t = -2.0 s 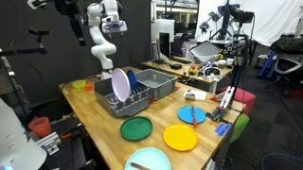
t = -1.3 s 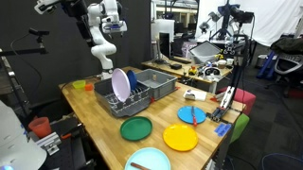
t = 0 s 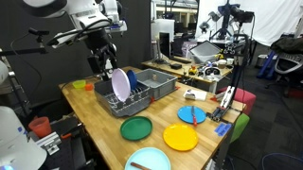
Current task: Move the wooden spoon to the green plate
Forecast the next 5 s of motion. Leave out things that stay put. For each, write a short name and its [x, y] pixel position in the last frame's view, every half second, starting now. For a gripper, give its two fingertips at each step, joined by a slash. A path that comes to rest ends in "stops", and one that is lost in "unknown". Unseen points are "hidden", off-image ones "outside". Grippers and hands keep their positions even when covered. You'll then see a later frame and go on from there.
gripper: [108, 79]/[116, 69] [103, 114]/[116, 100] [103, 128]/[117, 113] [101, 132]/[116, 117] [109, 148]/[124, 131] [125, 163]/[139, 146] outside/[148, 155] outside/[152, 160] outside/[154, 164] outside outside

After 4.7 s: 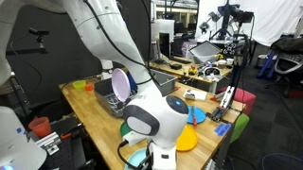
wooden spoon: [144, 168] [153, 166] [162, 164] [169, 161] [158, 143] [147, 125] [140, 123] [139, 119] [140, 113] [141, 109] [142, 116]
gripper: outside outside outside [157, 163]/[158, 161] [149, 138]/[149, 136] [142, 130]/[142, 129] [136, 126]/[135, 126] [136, 126]/[135, 125] [138, 113]/[137, 113] [140, 110]/[139, 111] [140, 119]/[139, 119]

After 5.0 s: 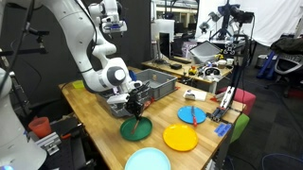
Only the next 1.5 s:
wooden spoon: [142, 116] [141, 118] [141, 121] [141, 122]
gripper: [140, 119]/[139, 119] [139, 124]/[138, 124] [138, 126]/[137, 126] [142, 124]/[136, 124]

